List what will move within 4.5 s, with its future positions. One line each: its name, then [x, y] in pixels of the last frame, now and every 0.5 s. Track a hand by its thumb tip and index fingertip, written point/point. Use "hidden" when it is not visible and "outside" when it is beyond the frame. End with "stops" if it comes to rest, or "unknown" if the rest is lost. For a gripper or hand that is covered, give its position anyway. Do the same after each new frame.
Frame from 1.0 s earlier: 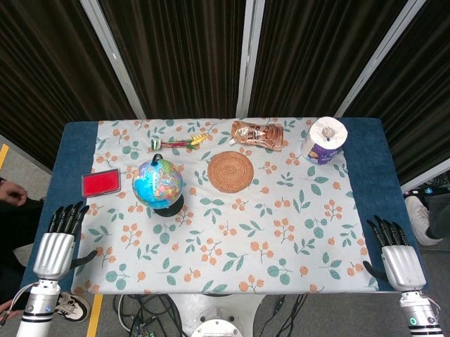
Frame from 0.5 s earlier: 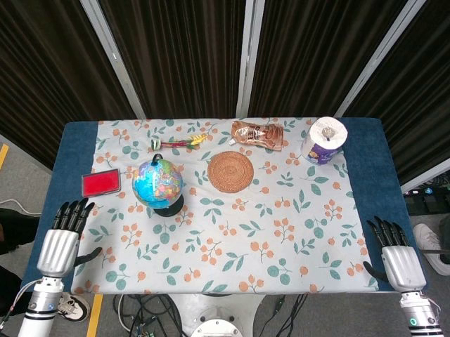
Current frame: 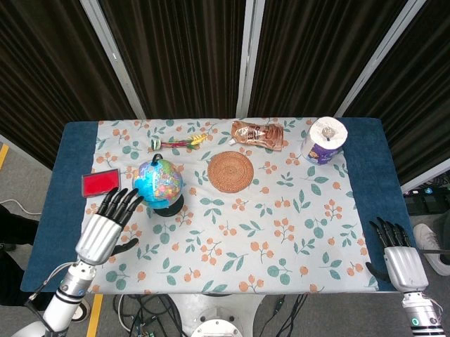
left robot hand: [138, 240]/[143, 197] [156, 238]/[167, 197] [145, 236]/[153, 193] [124, 234]/[123, 189] [131, 230]/[131, 186] [156, 235]/[166, 193] [138, 232]/[141, 189] [124, 232]/[123, 187] [147, 236]/[153, 193] [144, 234]/[150, 190]

